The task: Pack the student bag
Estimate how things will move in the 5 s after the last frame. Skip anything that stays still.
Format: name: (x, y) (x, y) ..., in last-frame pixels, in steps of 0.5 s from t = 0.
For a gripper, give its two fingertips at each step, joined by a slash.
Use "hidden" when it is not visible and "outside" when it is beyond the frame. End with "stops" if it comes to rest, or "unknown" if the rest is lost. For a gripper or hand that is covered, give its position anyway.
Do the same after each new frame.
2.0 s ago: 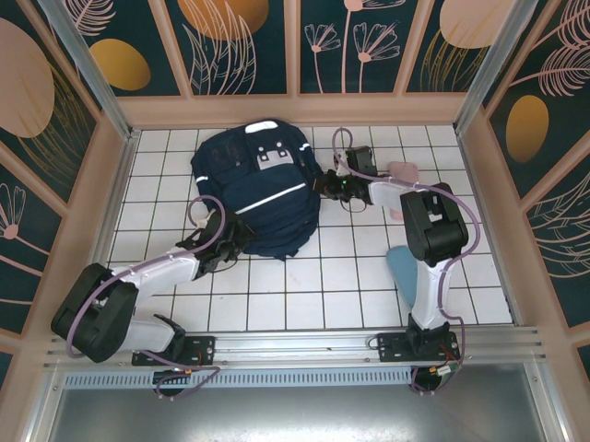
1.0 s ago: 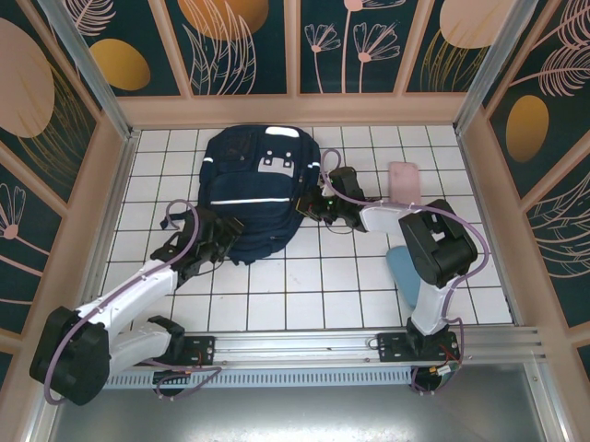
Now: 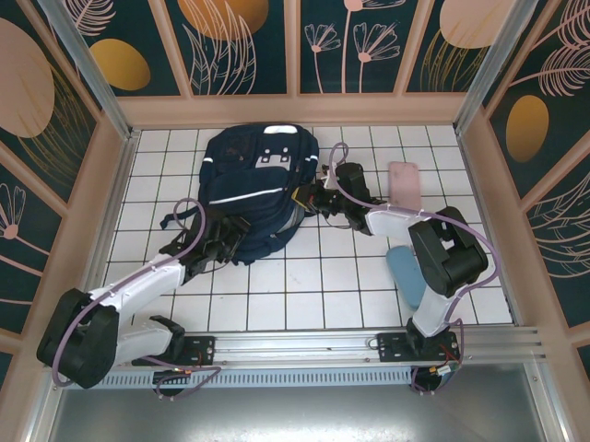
robot's left gripper: (235, 243)/(245, 227) (247, 217)/(265, 213) (264, 204)/(280, 210) (270, 203)/(278, 208) (261, 197)/(278, 206) (259, 195)/(277, 204) (270, 199)/(274, 202) (264, 188)/(265, 188) (263, 186)/(264, 186) stops
robot's right gripper: (293, 195)/(293, 196) (293, 196)/(294, 196) (294, 197)/(294, 197) (294, 196)/(295, 196) (295, 196)/(295, 197) (295, 196)/(295, 197) (294, 197)/(297, 199) (288, 222)/(301, 221) (272, 240)/(280, 235) (267, 241)/(271, 238) (286, 233)/(286, 233)

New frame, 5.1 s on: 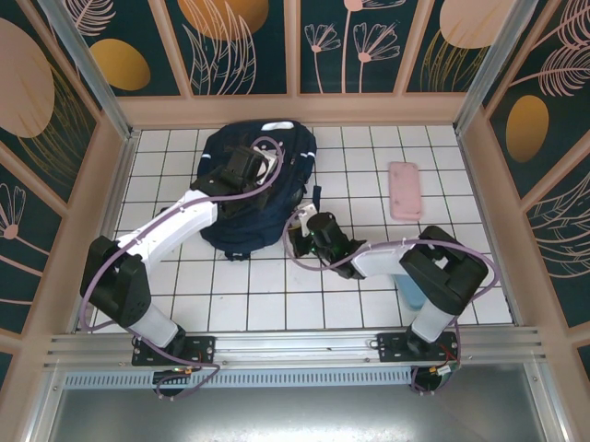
navy backpack: (255, 185) (255, 182) (255, 182) (254, 185) (254, 186) (254, 187) (254, 188) (254, 188) (260, 189) (276, 191) (285, 191)
robot's left gripper: (260, 186)/(260, 186) (262, 186)/(262, 186) (262, 186)/(263, 186) (262, 190)/(263, 190) (263, 191)/(263, 191) (265, 192)/(265, 192) (272, 196)/(273, 196) (272, 196)/(273, 196) (275, 195)/(280, 197) (242, 188)/(265, 188) (264, 207)/(280, 207)
robot's right gripper: (292, 229)/(292, 229) (307, 201)/(307, 201) (310, 192)/(310, 192) (314, 173)/(327, 178) (293, 159)/(299, 164) (294, 158)/(299, 160) (299, 164)/(304, 166) (299, 167)/(299, 167) (296, 202)/(296, 202) (337, 183)/(338, 183) (332, 197)/(332, 197)

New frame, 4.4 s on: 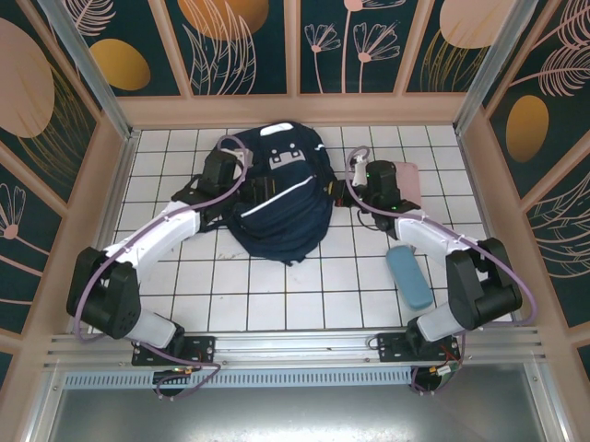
navy backpack: (274, 191) (283, 191) (293, 192) (299, 193) stops
robot's left gripper: (247, 185)/(270, 185) (260, 204)/(277, 205) (267, 198)/(281, 198) (272, 194)/(285, 194) (271, 192)/(286, 191) (279, 226)/(295, 224) (292, 248)/(304, 247) (297, 250)/(302, 249) (301, 247)/(301, 247) stops
robot's right gripper: (331, 186)/(332, 186) (336, 192)/(337, 192) (318, 213)/(318, 213) (303, 235)/(303, 235) (301, 232)/(314, 225) (319, 218)/(328, 225) (319, 219)/(324, 225) (318, 219)/(323, 225) (317, 216)/(324, 222) (304, 222)/(309, 228) (301, 224)/(304, 228)

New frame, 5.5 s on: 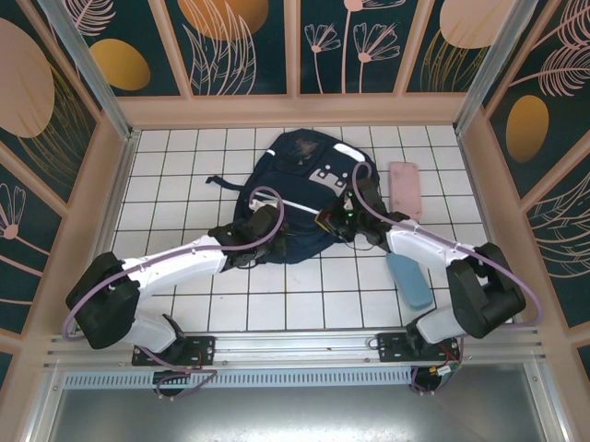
navy backpack: (303, 195) (314, 188) (313, 179) stops
robot's left gripper: (277, 236)/(278, 236) (248, 224)/(248, 224) (252, 233)/(265, 233) (292, 198)/(309, 208) (302, 193)/(317, 210) (298, 190)/(314, 206) (274, 192)/(296, 203) (265, 218)/(279, 220) (272, 215)/(282, 216) (277, 217)/(278, 217) (267, 208)/(267, 209)
robot's right gripper: (319, 219)/(319, 219) (336, 210)/(337, 210) (331, 193)/(342, 199) (344, 214)/(355, 225) (345, 214)/(354, 225) (342, 205)/(350, 216) (328, 199)/(335, 206) (331, 204)/(331, 204) (331, 203)/(331, 203) (332, 203)/(333, 203) (344, 198)/(345, 198)

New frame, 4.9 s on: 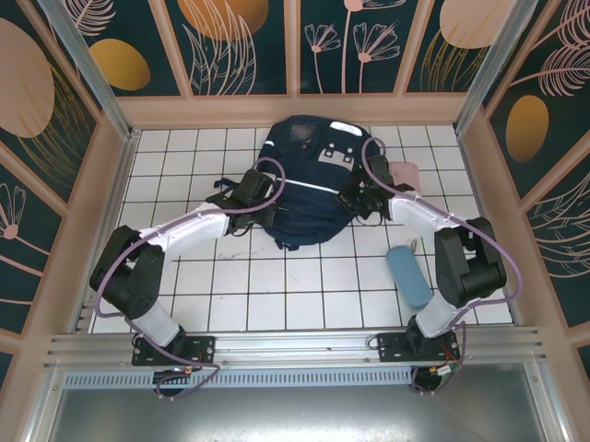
robot's left gripper: (265, 209)/(266, 209) (257, 225)/(257, 225) (256, 219)/(266, 220) (246, 217)/(263, 216) (245, 216)/(263, 215) (246, 216)/(263, 215) (251, 217)/(268, 217) (271, 212)/(285, 214) (273, 208)/(289, 213) (275, 207)/(291, 214) (287, 211)/(290, 213)
robot's right gripper: (343, 199)/(343, 199) (349, 186)/(356, 191) (317, 190)/(325, 199) (307, 199)/(312, 211) (311, 201)/(314, 210) (314, 198)/(316, 210) (317, 195)/(317, 196) (314, 183)/(314, 184) (317, 176)/(317, 176) stops

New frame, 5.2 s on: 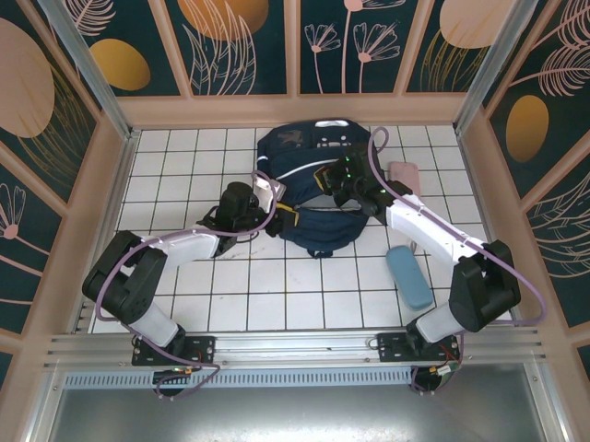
navy backpack: (319, 184) (319, 185) (319, 185) (319, 185) (312, 188) (296, 193) (288, 193) stops
pink pencil case: (405, 192) (405, 192) (405, 192) (405, 192) (405, 192) (405, 192) (405, 192) (405, 192) (403, 192) (392, 201) (374, 216)
robot's left gripper: (292, 211)/(298, 215) (290, 208)/(298, 212) (289, 206)/(300, 211) (297, 211)/(298, 212) (279, 207)/(279, 208) (257, 214)/(258, 214) (226, 229)/(249, 227) (218, 215)/(246, 210) (241, 199)/(269, 195) (265, 192)/(292, 189) (305, 187)/(330, 186)
robot's right gripper: (317, 176)/(317, 176) (320, 176)/(320, 177) (320, 177)/(320, 177) (321, 177)/(321, 177) (324, 177)/(324, 177) (308, 188)/(309, 188) (292, 185)/(308, 199) (388, 168)/(411, 184) (392, 177)/(415, 188) (365, 195)/(388, 200) (353, 214)/(377, 220)

